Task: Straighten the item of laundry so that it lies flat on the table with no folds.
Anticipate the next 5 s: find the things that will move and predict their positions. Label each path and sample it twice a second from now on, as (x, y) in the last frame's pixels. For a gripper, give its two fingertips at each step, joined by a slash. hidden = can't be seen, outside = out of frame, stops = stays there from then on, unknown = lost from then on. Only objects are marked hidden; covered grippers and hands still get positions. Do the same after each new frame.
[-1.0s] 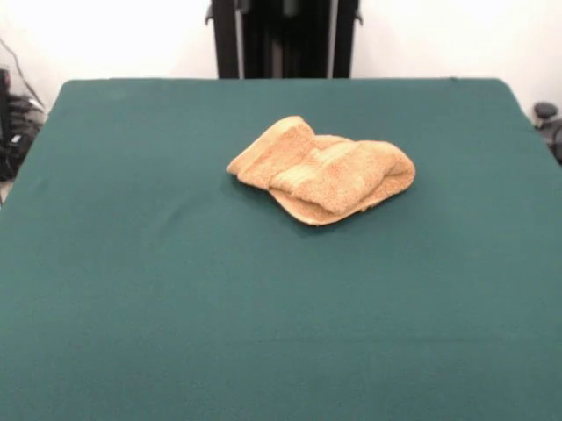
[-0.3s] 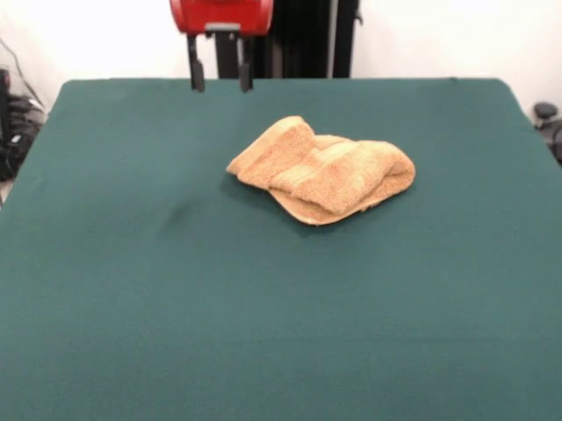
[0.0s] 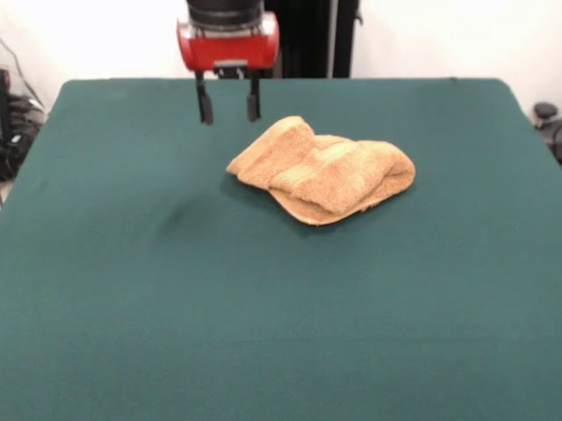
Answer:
orange towel: (322, 171) (322, 171) (323, 175) (330, 182) (333, 187) (333, 188) (333, 186) (325, 172) stops
gripper: (247, 105)/(213, 106) (277, 152)/(245, 157) (312, 193)/(281, 200) (345, 221)/(314, 230) (375, 228)/(344, 238) (388, 229)/(356, 240) (389, 229)/(357, 240) (381, 203)/(351, 214) (363, 198)/(331, 208) (349, 198)/(317, 208) (348, 198)/(316, 208)

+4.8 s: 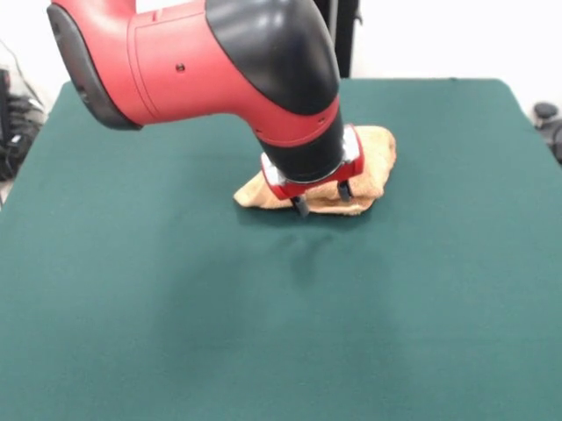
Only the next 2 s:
orange towel: (323, 171) (325, 172) (335, 174) (345, 176) (347, 176)
gripper: (348, 198)/(316, 208) (358, 200)/(327, 210) (381, 204)/(351, 214) (391, 210)/(391, 210) (400, 217)/(400, 217)

